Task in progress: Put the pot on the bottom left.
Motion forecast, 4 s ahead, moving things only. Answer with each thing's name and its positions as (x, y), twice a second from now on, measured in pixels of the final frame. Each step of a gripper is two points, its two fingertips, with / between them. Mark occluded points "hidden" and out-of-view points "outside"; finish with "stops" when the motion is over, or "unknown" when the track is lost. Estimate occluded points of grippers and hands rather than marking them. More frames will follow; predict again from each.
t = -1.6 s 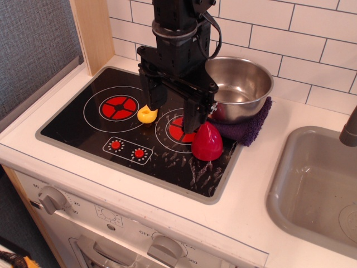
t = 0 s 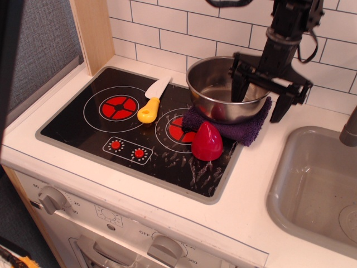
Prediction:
steel pot: (228, 89) (222, 92) (213, 86) (160, 81) (71, 88) (69, 100) (68, 113) stops
black robot gripper: (237, 102)/(274, 121) (242, 110)/(260, 125) (243, 100)/(251, 107) (193, 95)/(201, 101) (108, 102)/(117, 108) (103, 112)/(114, 119) (99, 123)/(110, 130) (109, 98)/(141, 110) (147, 79)/(184, 96)

